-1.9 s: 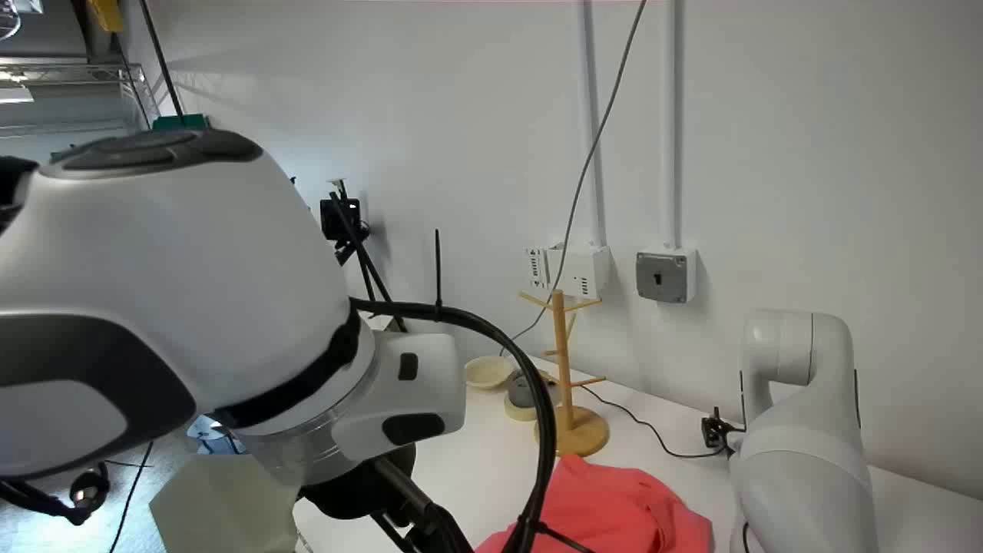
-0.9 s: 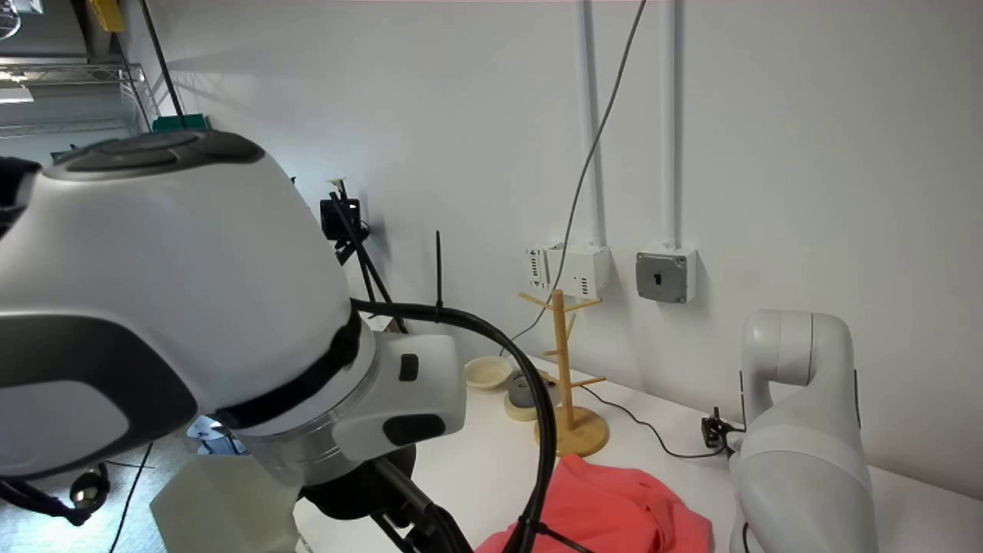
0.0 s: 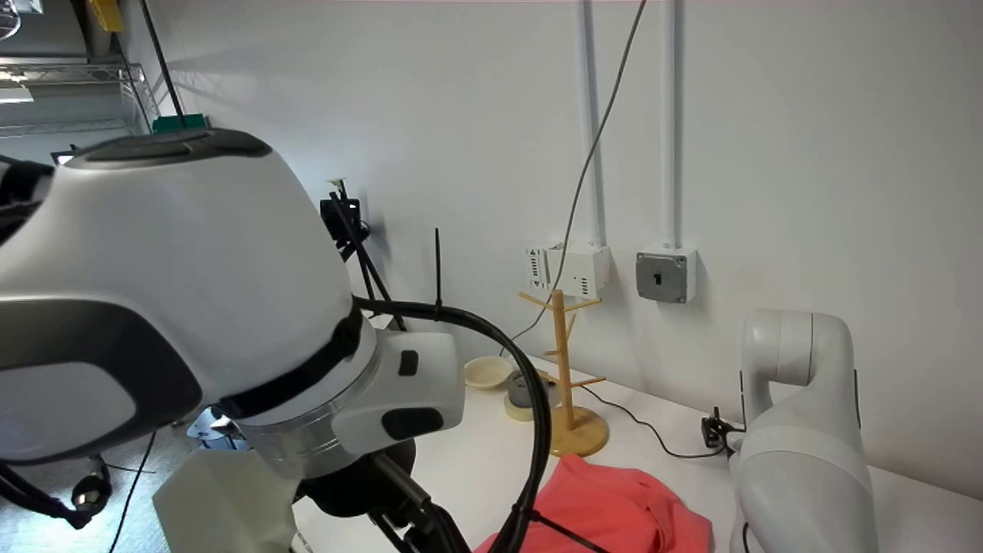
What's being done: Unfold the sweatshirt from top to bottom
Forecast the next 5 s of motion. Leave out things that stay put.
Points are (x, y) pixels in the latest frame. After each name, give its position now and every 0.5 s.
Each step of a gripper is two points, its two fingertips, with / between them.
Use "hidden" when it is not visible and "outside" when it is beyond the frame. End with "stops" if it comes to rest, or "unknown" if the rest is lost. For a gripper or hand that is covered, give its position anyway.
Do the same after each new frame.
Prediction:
gripper: outside/(386, 520) outside/(390, 532) outside/(390, 534) outside/(388, 537) outside outside (416, 409)/(366, 392) (417, 405)/(367, 388) (437, 466)/(391, 436) (450, 508)/(406, 469) outside/(431, 508)

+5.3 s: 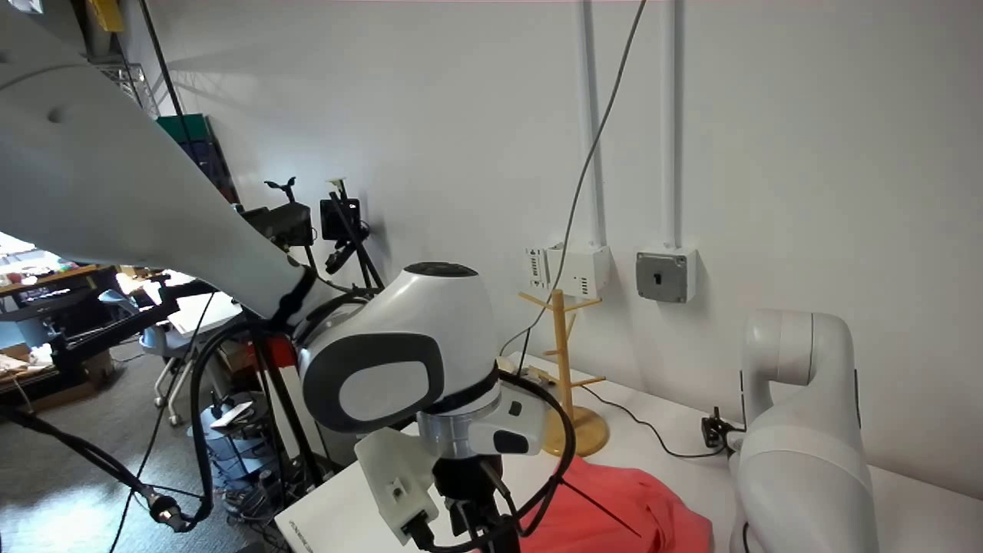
gripper: outside/(463, 535) outside/(464, 546) outside outside outside outside outside outside outside outside outside

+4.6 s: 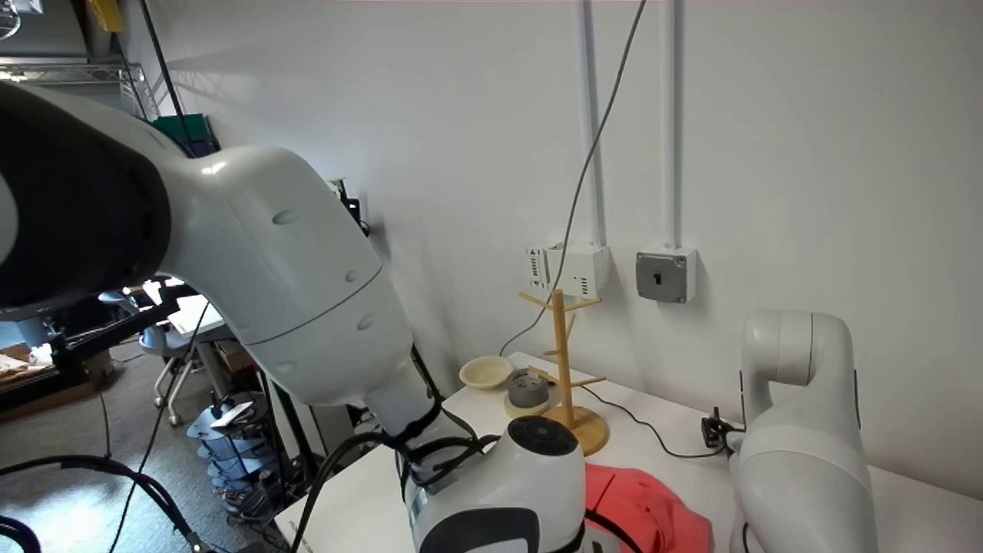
red sweatshirt: (591, 536) (589, 536) (584, 535) (575, 533) (566, 532) (552, 531) (530, 528) stops
gripper: outside outside outside (422, 534)/(419, 534) (388, 538)/(386, 537) (362, 526)/(359, 526) (350, 513)/(338, 509) (362, 510)/(325, 498) (417, 504)/(367, 501) (485, 500)/(432, 503) (484, 513)/(431, 514)

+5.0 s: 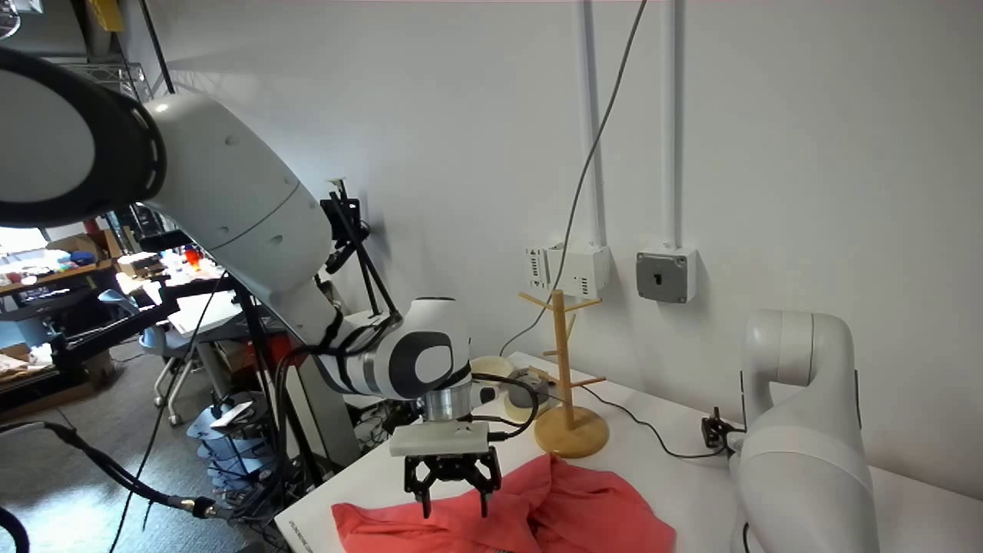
red sweatshirt: (530, 528) (530, 528) (530, 528) (530, 528) (530, 528) (529, 528) (522, 524) (513, 518) (506, 514) stops
gripper: (484, 513)/(431, 514) (506, 517)/(454, 518) (525, 520)/(474, 520) (536, 524)/(487, 524) (529, 535)/(505, 535) (510, 520)/(509, 520) (466, 467)/(465, 467) (447, 436)/(446, 437) (453, 418)/(452, 418) (455, 414)/(454, 414) (456, 409)/(447, 408)

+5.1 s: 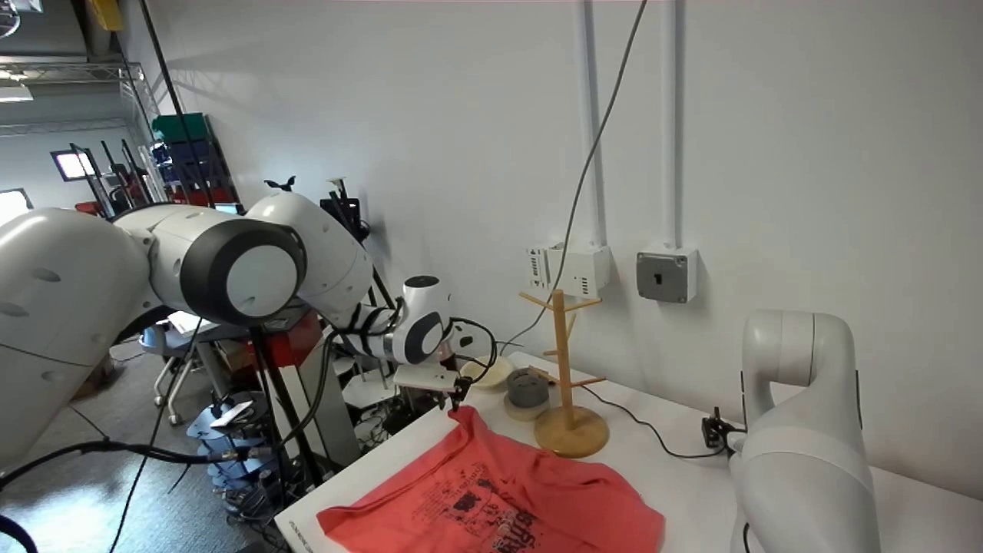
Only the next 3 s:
gripper: (457, 408)/(445, 407) (464, 397)/(435, 393) (451, 387)/(417, 385) (434, 410)/(397, 409) (428, 420)/(387, 419) (406, 393)/(365, 395) (407, 365)/(366, 370)

